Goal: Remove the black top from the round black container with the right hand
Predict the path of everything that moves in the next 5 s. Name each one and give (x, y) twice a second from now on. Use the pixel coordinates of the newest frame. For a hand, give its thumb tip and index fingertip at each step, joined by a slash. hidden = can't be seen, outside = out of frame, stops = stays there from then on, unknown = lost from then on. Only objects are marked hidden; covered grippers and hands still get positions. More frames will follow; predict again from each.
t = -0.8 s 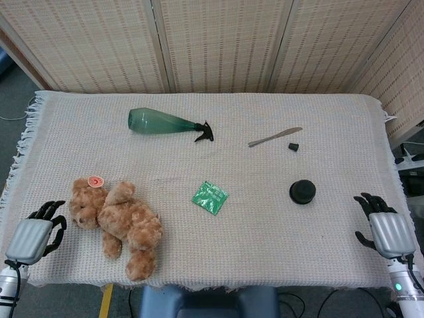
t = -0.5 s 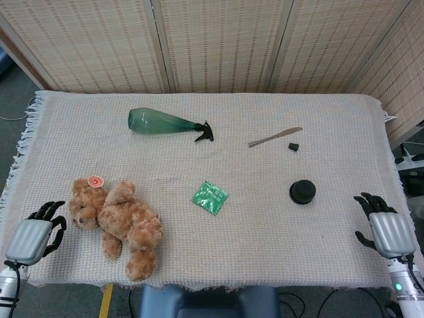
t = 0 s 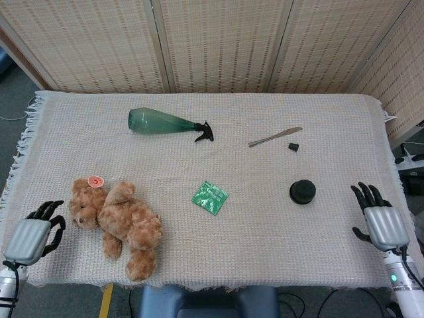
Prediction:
black cup-shaped lid: (303, 191) (303, 191) (303, 191) (303, 191) (307, 191) (307, 182) (314, 180) (325, 186) (316, 185) (299, 189) (297, 193)
round black container base with dice: (301, 193) (301, 193) (301, 193) (301, 193) (305, 193) (306, 184) (313, 182) (324, 188) (315, 186) (298, 190) (297, 195)
right robot hand: (353, 229)/(352, 186) (330, 218)/(326, 177) (309, 209)/(304, 170) (298, 206)/(294, 169) (301, 205)/(299, 175) (301, 196)/(301, 169) (308, 195)/(307, 167) (319, 201)/(319, 173) (310, 199)/(311, 170) (293, 204)/(293, 174) (292, 207)/(291, 180)

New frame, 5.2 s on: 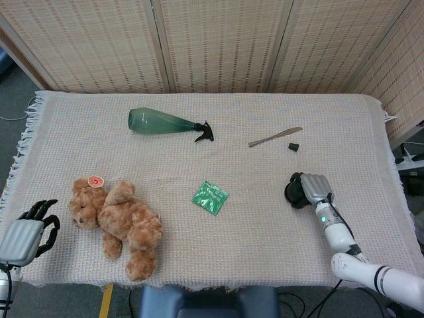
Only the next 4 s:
black cup-shaped lid: (298, 191) (301, 192) (301, 192) (301, 193) (303, 195) (307, 195) (329, 216) (327, 223) (327, 223)
right robot hand: (292, 205)/(291, 180) (297, 207)/(293, 178) (299, 207)/(296, 170) (302, 206)/(298, 175) (306, 208)/(302, 180) (309, 207)/(305, 180) (332, 227)/(328, 200) (335, 235)/(330, 200) (344, 235)/(345, 189)

